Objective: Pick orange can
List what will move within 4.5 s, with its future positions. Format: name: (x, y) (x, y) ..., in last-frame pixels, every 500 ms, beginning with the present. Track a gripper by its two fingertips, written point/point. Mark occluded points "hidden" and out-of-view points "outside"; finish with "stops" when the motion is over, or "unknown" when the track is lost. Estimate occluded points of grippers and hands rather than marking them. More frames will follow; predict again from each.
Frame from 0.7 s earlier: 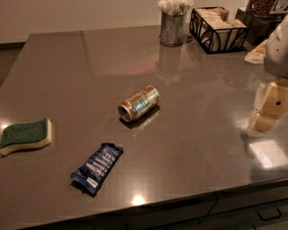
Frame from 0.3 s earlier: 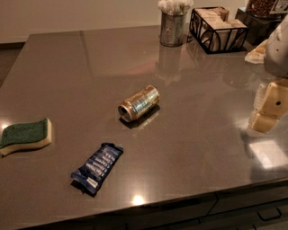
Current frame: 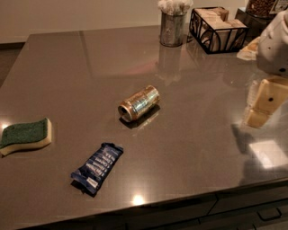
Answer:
orange can: (139, 104) (139, 104) (139, 104) (139, 104) (139, 104) (139, 104) (139, 104) (139, 104) (142, 104) (145, 102)
robot gripper: (238, 56)/(246, 128) (209, 50)/(226, 119) (186, 51)/(212, 115) (166, 56)/(201, 114) (146, 62)/(189, 113) (129, 73)/(175, 119) (121, 81)/(169, 123) (118, 90)/(162, 125) (126, 96)/(154, 120) (132, 96)/(149, 113)

